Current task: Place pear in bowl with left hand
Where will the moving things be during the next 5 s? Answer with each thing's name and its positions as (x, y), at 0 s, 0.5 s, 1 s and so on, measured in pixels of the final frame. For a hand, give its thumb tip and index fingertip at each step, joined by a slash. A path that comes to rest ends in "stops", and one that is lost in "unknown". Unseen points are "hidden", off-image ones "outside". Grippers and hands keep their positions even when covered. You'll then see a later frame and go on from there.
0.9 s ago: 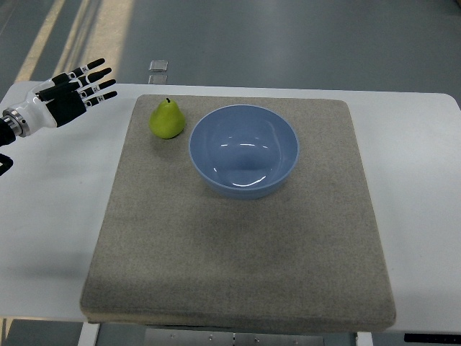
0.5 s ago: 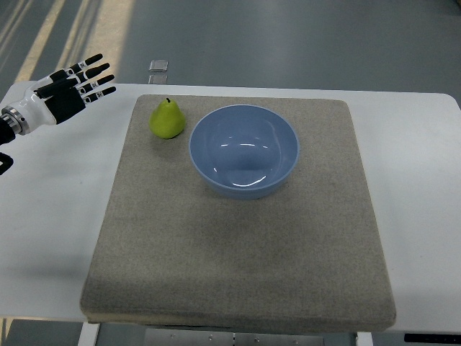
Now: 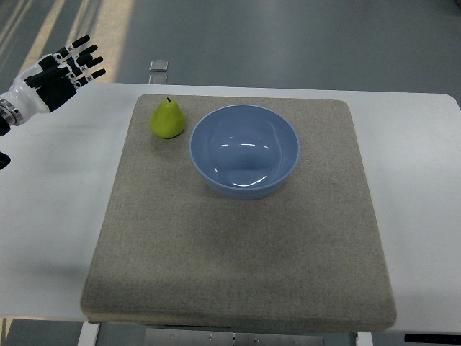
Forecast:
green pear: (167, 120) (167, 120) (167, 120) (167, 120) (167, 120) (167, 121) (165, 122) (164, 120) (161, 110) (172, 99) (215, 105)
white and black left robot hand: (68, 70)/(89, 37) (100, 93)/(123, 55) (132, 116)/(157, 73) (155, 136)/(181, 92) (162, 146)/(188, 102) (162, 146)/(185, 102) (158, 142)/(176, 109) (159, 140)/(176, 107) (157, 132)/(171, 97) (168, 124)/(182, 86) (207, 132)/(230, 92)

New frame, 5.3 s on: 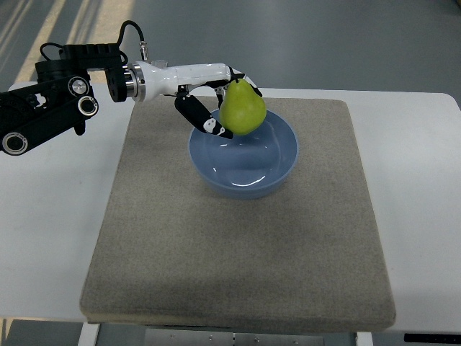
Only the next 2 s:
green pear: (243, 109) (242, 132) (242, 155) (242, 169) (243, 169)
white and black left robot hand: (231, 136)/(261, 95) (222, 107)/(242, 59) (212, 78)/(224, 23) (176, 61)/(188, 8) (100, 63)/(126, 28)

